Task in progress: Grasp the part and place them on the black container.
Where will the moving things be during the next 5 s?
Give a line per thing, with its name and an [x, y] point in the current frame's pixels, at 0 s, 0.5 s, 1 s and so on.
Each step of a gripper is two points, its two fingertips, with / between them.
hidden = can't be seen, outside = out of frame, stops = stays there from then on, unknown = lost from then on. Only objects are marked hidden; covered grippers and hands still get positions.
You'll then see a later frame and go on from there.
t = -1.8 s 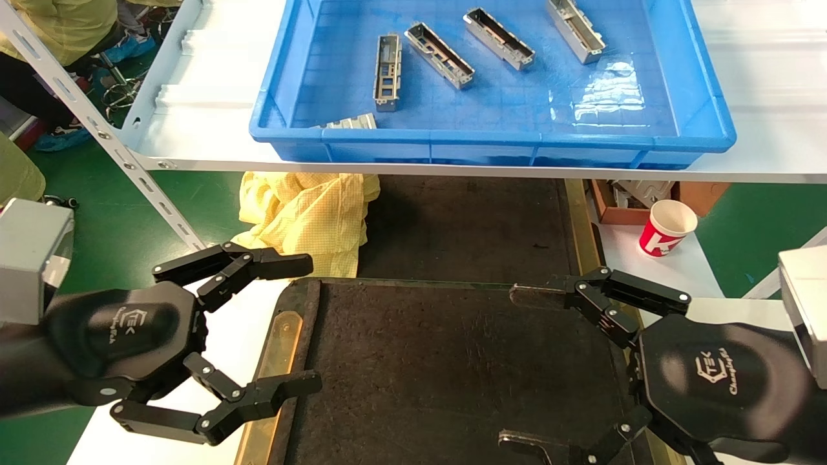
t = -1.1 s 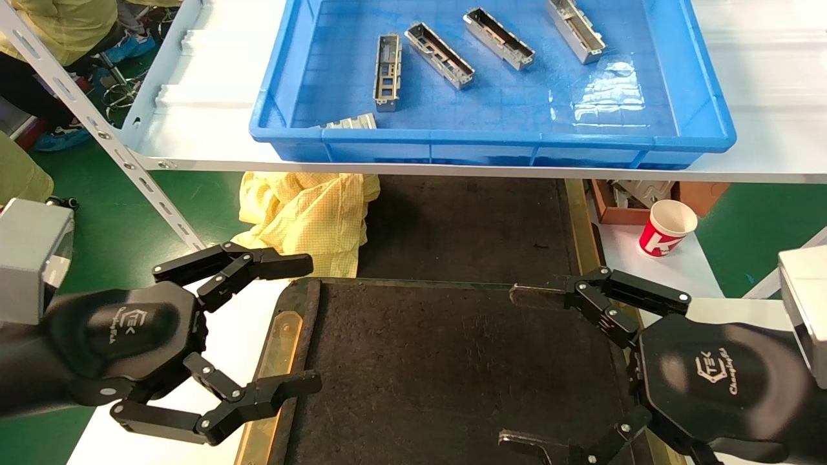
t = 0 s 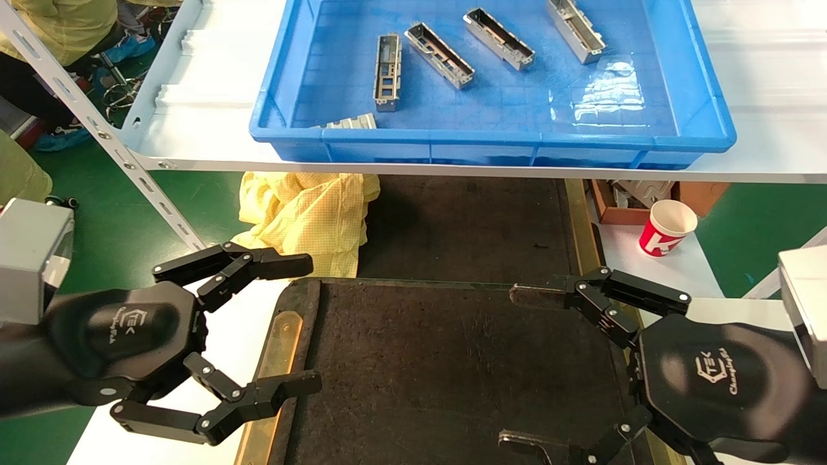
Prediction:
robot's left gripper: [283, 361]/[282, 264] [283, 361]/[283, 264] [289, 352]/[288, 269] [300, 331]/[298, 284] [304, 313]/[303, 299] [304, 308]/[304, 303] [304, 308]/[304, 303] [304, 311]/[303, 301] [301, 327]/[300, 287] [291, 350]/[289, 271] [283, 360]/[283, 265]
robot's right gripper: [525, 419]/[528, 304] [525, 419]/[528, 304] [525, 419]/[528, 304] [525, 419]/[528, 304] [525, 419]/[528, 304] [519, 384]/[526, 276] [488, 146]/[517, 79] [460, 41]/outside [455, 42]/outside [442, 59]/[480, 17] [434, 67]/[468, 33]

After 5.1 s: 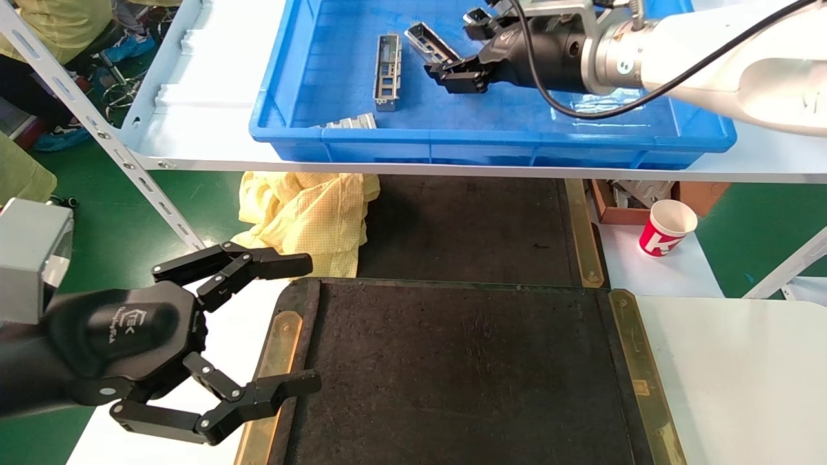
grey metal housing part: [439, 56] [439, 48] [444, 32] [447, 88] [450, 145] [448, 200] [424, 250] [396, 295] [364, 337] [354, 350] [354, 346]
robot's right gripper: [433, 67]/[465, 36] [438, 66]/[456, 51] [459, 14]/[469, 4] [468, 14]/[478, 1] [478, 112]/[482, 95] [473, 223]/[473, 205] [447, 270]/[447, 253] [416, 302]/[416, 286] [380, 344]/[382, 329] [366, 358]/[368, 344] [365, 357]/[368, 343]

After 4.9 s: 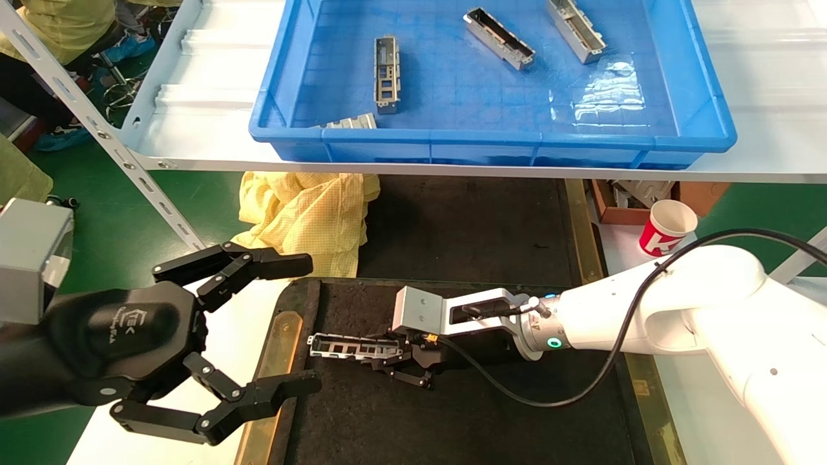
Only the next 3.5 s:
grey metal housing part: [354, 347] [354, 342] [354, 336] stops
robot's right gripper: [365, 357]/[368, 343] [364, 354]/[367, 341] [367, 349]/[370, 335] [366, 338]/[370, 318] [366, 336]/[375, 296] [368, 338]/[382, 283] [371, 337]/[390, 278] [401, 332]/[421, 267]

